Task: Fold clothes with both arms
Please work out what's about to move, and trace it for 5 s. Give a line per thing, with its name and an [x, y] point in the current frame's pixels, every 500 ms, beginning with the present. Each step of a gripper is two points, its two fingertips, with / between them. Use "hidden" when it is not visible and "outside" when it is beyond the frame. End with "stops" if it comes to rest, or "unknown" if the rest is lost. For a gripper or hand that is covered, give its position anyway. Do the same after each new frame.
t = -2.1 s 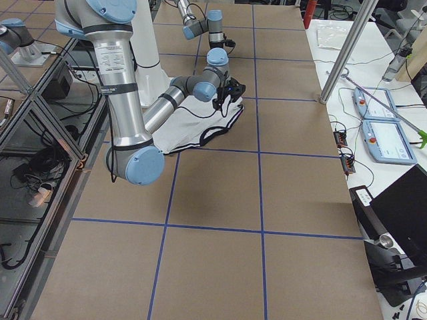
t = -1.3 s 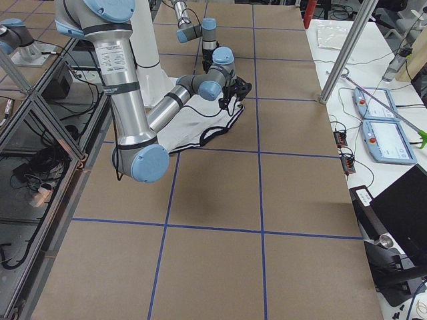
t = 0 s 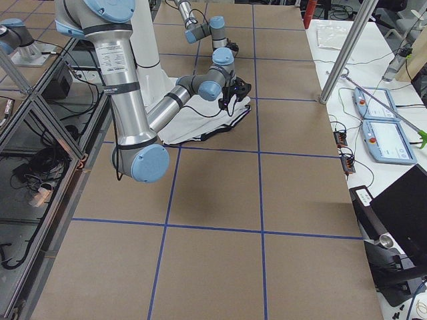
gray shirt with black trim: [202, 113] [226, 105] [248, 98] stops
robot's left gripper: [225, 78]/[225, 78] [258, 72]/[258, 72] [285, 72]/[285, 72] [291, 73]/[291, 73] [281, 65]/[283, 66] [276, 60]/[277, 60] [275, 59]/[276, 60] [274, 59]/[275, 60] stops
robot's right gripper: [238, 98]/[227, 110] [238, 97]/[227, 110] [239, 97]/[228, 110] [240, 95]/[230, 108] [238, 93]/[232, 106] [228, 95]/[228, 107] [223, 98]/[226, 108] [221, 101]/[225, 110] [219, 107]/[224, 115] [221, 117]/[227, 123] [226, 109]/[232, 116]

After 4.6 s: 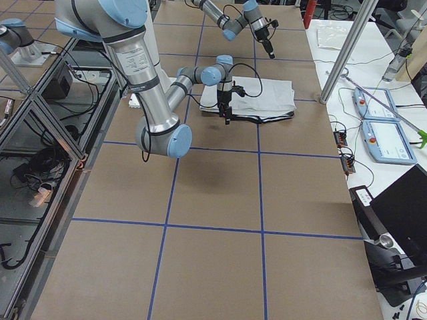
robot's right gripper: [221, 117]/[227, 124] [228, 107]/[233, 114] [237, 101]/[242, 109] [242, 103]/[247, 110] [249, 111]/[254, 118] [257, 123]/[264, 130] [255, 115]/[259, 123] [236, 104]/[233, 113] [223, 100]/[213, 108] [214, 101]/[202, 107] [212, 102]/[200, 109]

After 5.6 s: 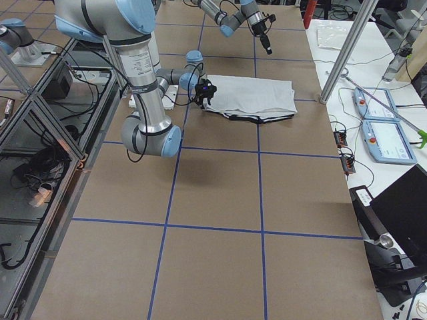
gray shirt with black trim: [250, 98] [249, 98] [248, 100] [247, 100] [247, 100] [246, 100] [246, 100] [246, 100] [244, 100] [242, 99] [238, 98]
robot's left gripper: [269, 55]/[271, 55] [269, 55]/[271, 55] [255, 60]/[257, 59] [220, 71]/[224, 71] [202, 76]/[206, 77] [201, 77]/[205, 78] [200, 79]/[204, 80] [201, 80]/[204, 81] [202, 79]/[203, 79] [201, 73]/[202, 73] [193, 69]/[193, 69]
robot's right gripper: [210, 104]/[202, 109] [207, 105]/[205, 106] [205, 105]/[204, 106] [204, 106]/[202, 107] [203, 106]/[202, 107] [203, 105]/[202, 106] [203, 105]/[202, 106] [203, 105]/[202, 106] [203, 105]/[202, 106] [201, 101]/[199, 102] [192, 96]/[190, 97]

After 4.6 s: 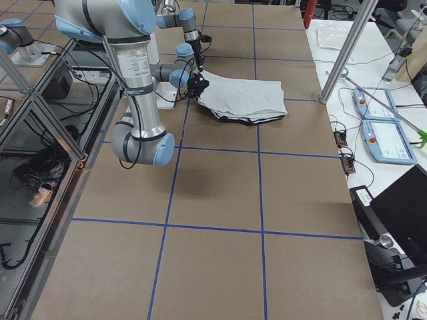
gray shirt with black trim: [242, 99] [237, 98] [232, 97] [239, 99] [244, 101] [249, 101] [253, 101] stops
robot's left gripper: [201, 73]/[201, 73] [191, 69]/[191, 69] [191, 63]/[191, 63] [212, 57]/[212, 57] [240, 61]/[240, 61] [255, 67]/[255, 67] [267, 65]/[270, 66] [269, 57]/[273, 60] [272, 44]/[271, 49] [274, 19]/[269, 25] outside/[266, 5]
robot's right gripper: [199, 100]/[198, 101] [190, 96]/[189, 97] [192, 90]/[191, 91] [214, 89]/[213, 90] [239, 92]/[238, 93] [256, 95]/[254, 96] [278, 101]/[272, 108] [290, 108]/[281, 120] [294, 130]/[290, 144] [298, 159]/[299, 178] [287, 189]/[289, 211]

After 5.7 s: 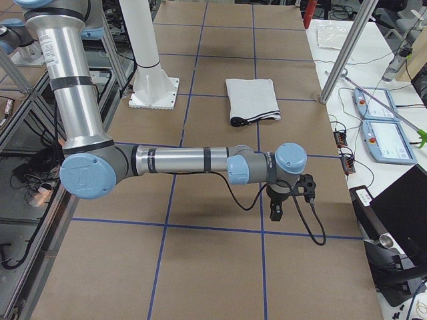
robot's right gripper: [272, 194]/[272, 217] [263, 191]/[263, 214] [261, 191]/[262, 213] [262, 190]/[262, 213] [261, 191]/[261, 214] [258, 193]/[258, 215] stops

